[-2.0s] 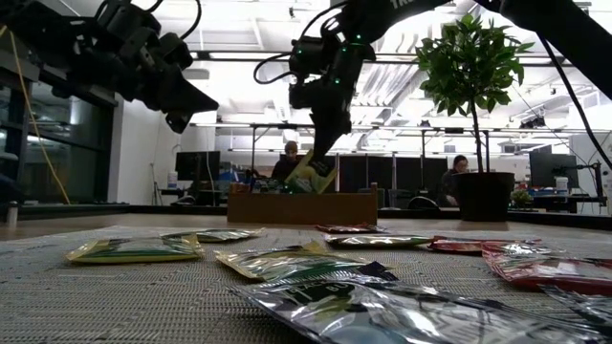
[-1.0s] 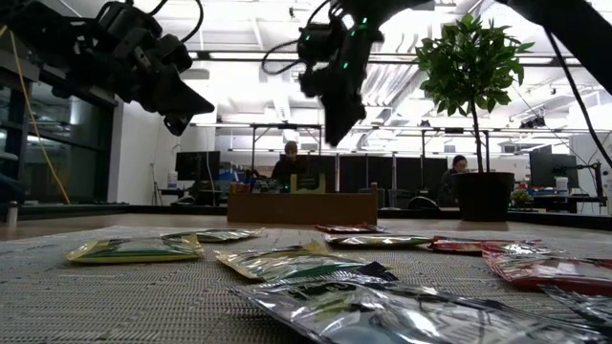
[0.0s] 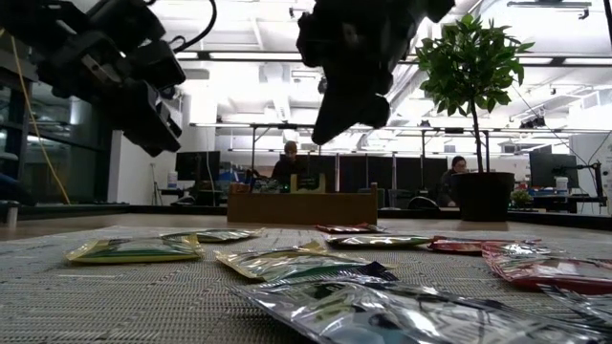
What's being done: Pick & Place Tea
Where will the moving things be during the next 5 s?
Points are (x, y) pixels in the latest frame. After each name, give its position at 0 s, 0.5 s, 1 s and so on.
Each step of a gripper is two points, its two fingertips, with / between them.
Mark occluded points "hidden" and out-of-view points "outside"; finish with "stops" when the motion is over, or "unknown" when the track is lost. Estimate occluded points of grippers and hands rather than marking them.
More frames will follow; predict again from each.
yellow tea bag: (213, 235) (213, 235) (213, 235) (213, 235) (216, 229) (216, 229) (216, 229) (216, 227) (215, 228) (215, 227) (219, 222)
robot's left gripper: (177, 147)/(177, 146) (184, 155)/(184, 155) (190, 183)/(190, 183) (184, 181)/(184, 181) (183, 181)/(183, 181) (189, 213)/(192, 197) (195, 225)/(208, 197) (210, 232)/(227, 205) (221, 225)/(233, 205) (224, 216)/(225, 216) (226, 214)/(226, 214)
robot's right gripper: (315, 140)/(315, 140) (285, 150)/(285, 150) (243, 160)/(243, 160) (211, 213)/(211, 213) (237, 247)/(237, 247) (239, 248)/(239, 248) (237, 247)/(237, 247) (228, 242)/(228, 242) (228, 243)/(228, 243) (228, 243)/(228, 243) (253, 169)/(255, 171)

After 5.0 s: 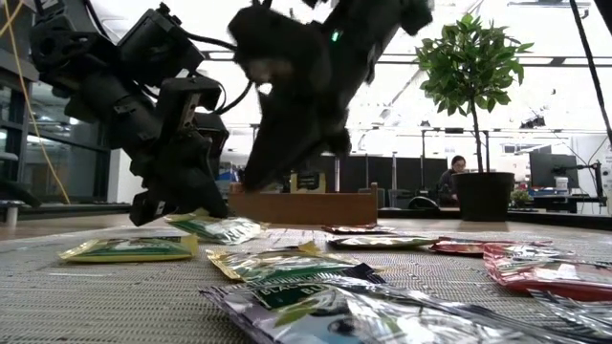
yellow tea bag: (215, 227) (268, 154) (295, 137) (307, 161) (311, 174) (309, 177) (302, 191) stops
robot's left gripper: (224, 216)/(225, 216) (282, 113)/(282, 113) (290, 112)/(290, 112) (309, 143)/(309, 143) (308, 155)/(308, 155) (308, 156)/(308, 155) (306, 159)/(308, 156) (304, 132)/(305, 125) (293, 119)/(289, 110) (295, 106)/(288, 93) (265, 112)/(254, 91)
robot's right gripper: (248, 180)/(249, 181) (332, 40)/(334, 42) (355, 2)/(356, 4) (355, 4)/(356, 6) (355, 4)/(356, 6) (356, 5)/(357, 7) (356, 5)/(357, 7) (365, 12)/(366, 14) (373, 22)/(373, 22) (380, 93)/(380, 93) (391, 141)/(391, 141)

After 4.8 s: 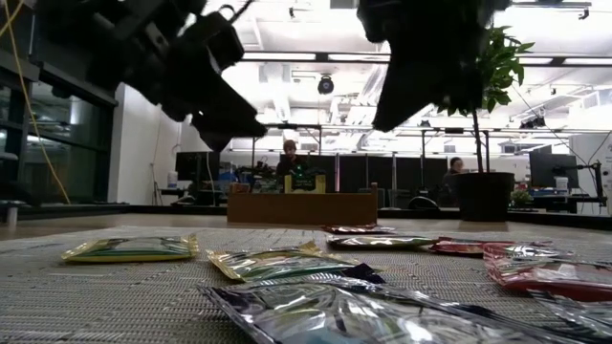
yellow tea bag: (382, 242) (382, 242) (382, 242) (382, 242) (382, 242) (372, 243) (355, 241) (344, 240) (335, 238) stops
yellow tea bag: (131, 249) (131, 249) (131, 249) (131, 249) (131, 249) (105, 251) (90, 250) (96, 248) (107, 246) stops
yellow tea bag: (282, 264) (282, 264) (282, 264) (282, 264) (282, 264) (261, 268) (245, 266) (248, 262) (254, 259) stops
robot's left gripper: (265, 130)/(257, 112) (274, 123)/(266, 101) (282, 148)/(276, 125) (284, 152)/(280, 129) (302, 148)/(301, 128) (289, 167)/(291, 145) (284, 177)/(288, 155) (279, 185)/(283, 164) (277, 187)/(281, 167) (275, 190)/(279, 171) (274, 192)/(277, 173)
robot's right gripper: (380, 127)/(380, 127) (426, 200)/(426, 200) (413, 202)/(413, 202) (411, 210)/(411, 210) (402, 224)/(402, 224) (416, 271)/(416, 271) (384, 259)/(384, 259) (358, 224)/(358, 224) (348, 202)/(348, 202) (351, 204)/(349, 206) (358, 247)/(357, 242)

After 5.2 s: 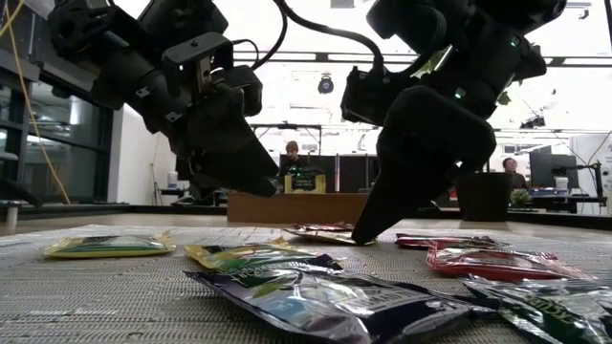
yellow tea bag: (331, 235) (334, 227) (335, 222) (341, 196) (336, 169) (331, 160) (343, 162) (333, 160) (335, 161) (332, 164) (330, 167)
yellow tea bag: (111, 246) (111, 246) (119, 244) (152, 240) stops
yellow tea bag: (256, 258) (256, 258) (260, 256) (272, 248) stops
robot's left gripper: (274, 192)/(277, 173) (273, 193)/(276, 174) (274, 192)/(277, 173) (303, 152)/(305, 127) (305, 155)/(311, 130) (307, 158)/(315, 134) (297, 176)/(306, 154) (312, 156)/(320, 133) (302, 175)/(311, 154) (304, 170)/(313, 148) (309, 159)/(309, 158)
robot's right gripper: (364, 264)/(365, 256) (369, 265)/(370, 262) (354, 239)/(355, 239) (355, 198)/(356, 197) (349, 170)/(350, 169) (345, 160)/(346, 159) (360, 168)/(360, 167) (348, 164)/(349, 163) (351, 165)/(352, 165) (345, 162)/(345, 162) (343, 162)/(345, 161)

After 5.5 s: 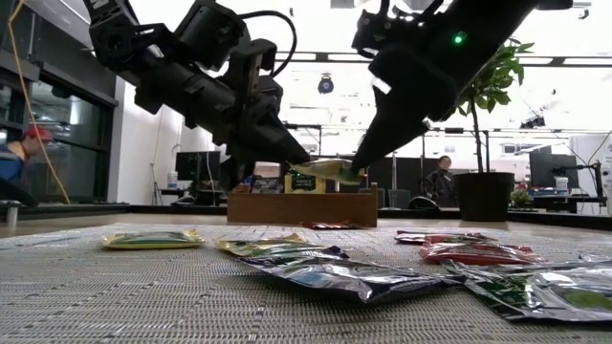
yellow tea bag: (327, 170) (322, 165) (297, 135) (286, 148) (293, 170) (298, 172) (299, 177) (298, 184) (293, 187) stops
robot's left gripper: (307, 160)/(307, 160) (307, 144)/(307, 144) (291, 119)/(291, 119) (291, 129)/(291, 129) (292, 152)/(292, 152) (298, 155)/(298, 155) (298, 155)/(298, 155) (296, 171)/(296, 171) (298, 169)/(290, 171) (303, 121)/(298, 121) (254, 105)/(254, 105)
robot's right gripper: (356, 164)/(363, 161) (397, 109)/(405, 116) (412, 92)/(419, 102) (421, 99)/(428, 108) (420, 99)/(428, 108) (421, 100)/(429, 109) (421, 100)/(429, 109) (421, 99)/(429, 109) (421, 99)/(430, 109) (421, 100)/(430, 109) (410, 90)/(417, 101)

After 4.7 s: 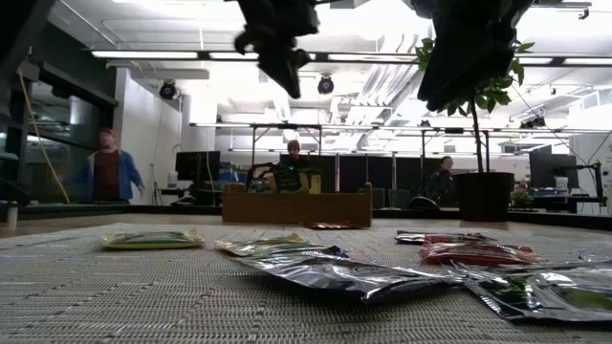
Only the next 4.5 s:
robot's left gripper: (295, 98)/(294, 98) (221, 123)/(221, 123) (155, 144)/(155, 144) (127, 156)/(127, 156) (130, 161)/(130, 161) (134, 194)/(126, 191) (127, 198)/(120, 194) (122, 200)/(120, 192) (119, 223)/(119, 216) (132, 218)/(130, 208)
robot's right gripper: (421, 100)/(429, 109) (378, 67)/(386, 82) (321, 43)/(325, 60) (261, 76)/(262, 77) (205, 168)/(206, 168) (195, 197)/(195, 197) (187, 240)/(187, 240) (194, 248)/(194, 248) stops

